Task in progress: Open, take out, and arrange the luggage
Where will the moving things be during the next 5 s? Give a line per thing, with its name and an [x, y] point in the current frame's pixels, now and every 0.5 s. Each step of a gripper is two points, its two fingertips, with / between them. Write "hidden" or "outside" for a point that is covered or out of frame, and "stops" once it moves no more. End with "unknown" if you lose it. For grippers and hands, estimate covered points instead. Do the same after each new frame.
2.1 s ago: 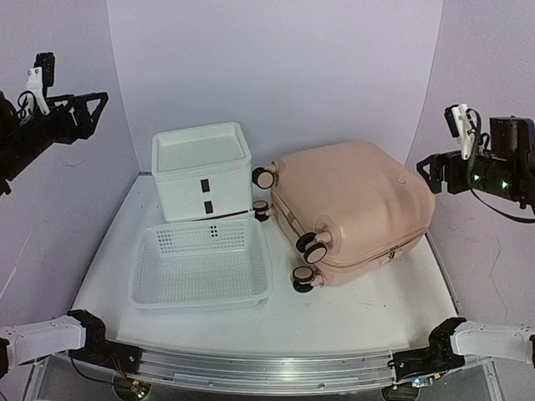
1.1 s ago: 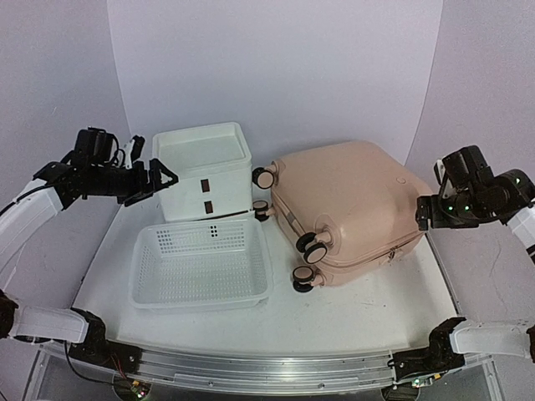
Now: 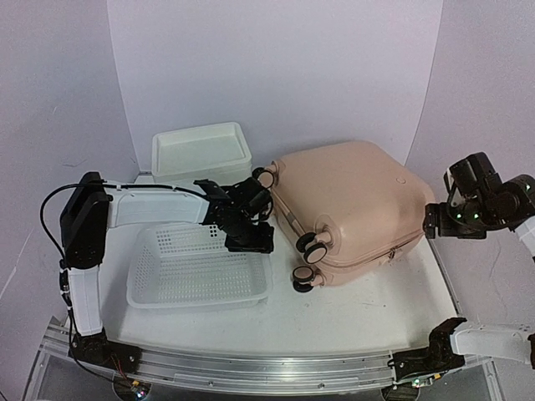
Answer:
white perforated basket: [200, 265] [173, 261] [138, 271] [120, 280] stops
white three-drawer organizer: [203, 181] [203, 181] [203, 181] [203, 181] [203, 181] [203, 181] [201, 181] [194, 180] [174, 174] stops
robot's left gripper: [249, 249]/[271, 250] [231, 253]/[243, 256] [182, 283]/[193, 285] [173, 285]/[181, 284] [155, 271]/[190, 265] [138, 180]/[172, 170] [150, 161]/[167, 157] [149, 146]/[154, 146] [129, 141]/[134, 141] [121, 134]/[148, 130] [224, 151]/[250, 154]
robot's right gripper: [425, 226]/[460, 227] [422, 228]/[457, 228] [422, 229]/[457, 230] [417, 228]/[452, 228] [421, 229]/[456, 228] [415, 234]/[449, 232] [427, 245]/[461, 240] [421, 240]/[456, 234] [410, 239]/[444, 233] [404, 231]/[439, 225] [397, 229]/[431, 224]

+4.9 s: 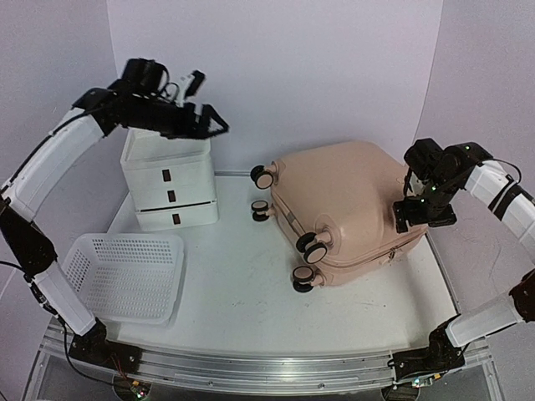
pink wheeled suitcase: [347, 211] [347, 211] [347, 211] [348, 211] [338, 205] [331, 201] [330, 200] stops
robot's left gripper: [200, 130]/[227, 130] [286, 224]/[310, 239] [307, 232]/[324, 246] [308, 232]/[323, 245] [277, 218]/[291, 230] [260, 212]/[276, 223] [254, 213]/[271, 223] [245, 207]/[247, 208] [243, 208]/[246, 209] [235, 203]/[245, 206] [226, 198]/[248, 206]
robot's right gripper: [398, 229]/[432, 224] [394, 223]/[427, 222] [393, 229]/[426, 230] [394, 237]/[427, 235] [383, 254]/[410, 252] [362, 264]/[376, 262] [356, 256]/[369, 252] [350, 251]/[361, 246] [344, 251]/[359, 245] [335, 240]/[351, 234] [349, 236]/[349, 236]

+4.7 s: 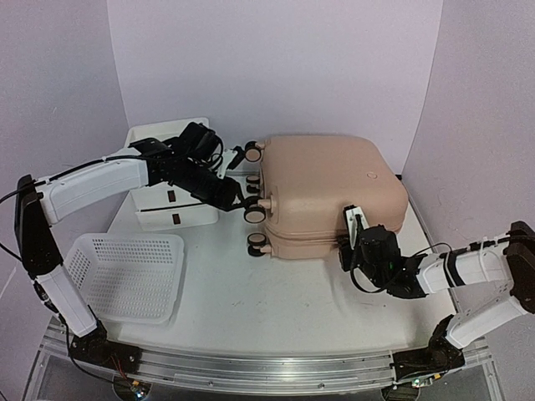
robot's left gripper: [231, 200]/[244, 205] [231, 199]/[256, 209] [243, 203]/[267, 216] [244, 204]/[266, 216] [241, 204]/[265, 216] [242, 205]/[266, 216] [242, 205]/[266, 217] [245, 208]/[269, 219] [246, 208]/[269, 219] [247, 208]/[271, 219] [252, 193]/[277, 208]
robot's right gripper: [340, 238]/[352, 234] [349, 236]/[349, 236] [347, 245]/[351, 243] [343, 244]/[351, 241] [350, 243]/[351, 243] [354, 248]/[362, 245] [351, 249]/[360, 247] [351, 243]/[357, 242] [349, 239]/[356, 238] [353, 238]/[353, 238] [365, 239]/[365, 239]

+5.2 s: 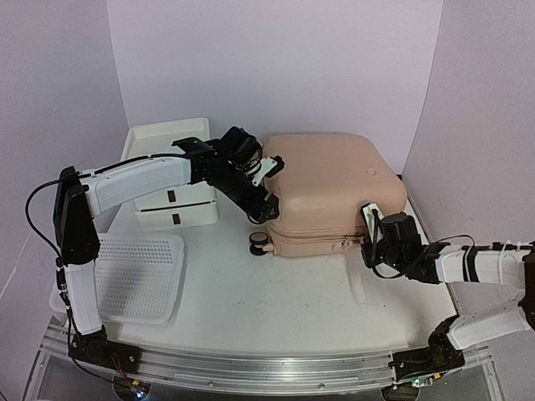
pink wheeled suitcase: [328, 195] [329, 197] [329, 197] [329, 196] [324, 193] [315, 198] [307, 209] [303, 215] stops
robot's left gripper: [254, 199]/[277, 216] [256, 204]/[272, 217] [255, 205]/[272, 217] [255, 204]/[272, 217] [262, 205]/[277, 217] [230, 200]/[254, 221] [284, 174]/[309, 198] [325, 203]/[346, 232] [306, 203]/[330, 229] [196, 188]/[230, 171] [206, 215]/[228, 193]
robot's right gripper: [366, 240]/[367, 240] [376, 241]/[377, 241] [396, 237]/[397, 237] [407, 227]/[407, 227] [403, 207]/[403, 207] [391, 230]/[391, 230] [358, 275]/[358, 275] [359, 280]/[360, 279] [371, 278]/[371, 277] stops

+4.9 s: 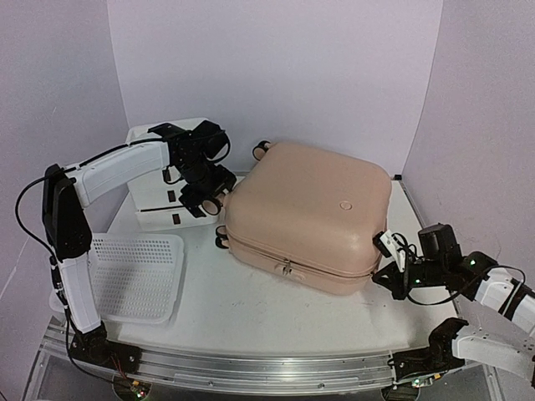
robot's left gripper: [204, 215]/[229, 192] [213, 211]/[225, 196] [216, 212]/[228, 197] [215, 212]/[228, 197] [216, 207]/[229, 194] [219, 203]/[232, 190] [220, 198]/[233, 186] [220, 196]/[233, 184] [196, 197]/[227, 188] [202, 198]/[229, 195] [248, 237]/[270, 247]
robot's right gripper: [373, 278]/[374, 277] [375, 277]/[375, 277] [383, 273]/[383, 272] [389, 249]/[389, 249] [394, 214]/[394, 214] [381, 188]/[381, 188] [373, 184]/[373, 182] [406, 177]/[427, 177] [406, 240]/[433, 249] [394, 244]/[416, 260] [382, 240]/[395, 252]

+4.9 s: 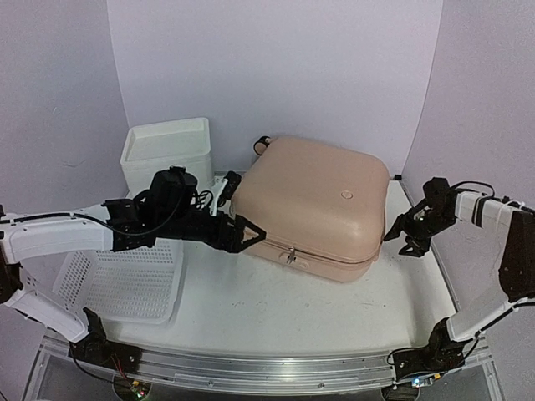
pink wheeled suitcase: [308, 207] [308, 207] [309, 208] [311, 209] [312, 210] [312, 210] [320, 211] [328, 212] [331, 214] [341, 218] [350, 219]
robot's left gripper: [241, 227]/[263, 234] [262, 258]/[283, 275] [269, 249]/[289, 259] [275, 249]/[294, 258] [278, 249]/[286, 253] [281, 249]/[282, 250] [260, 239]/[260, 239] [245, 230]/[246, 230] [251, 241]/[252, 242] [265, 256]/[265, 256] [283, 271]/[283, 272]
robot's right gripper: [385, 239]/[400, 252] [375, 240]/[385, 249] [377, 244]/[379, 246] [378, 246]/[380, 249] [379, 248]/[381, 251] [379, 249]/[382, 251] [383, 253]/[386, 255] [399, 253]/[402, 255] [428, 205]/[448, 212] [326, 195]/[347, 182] [271, 220]/[285, 198]

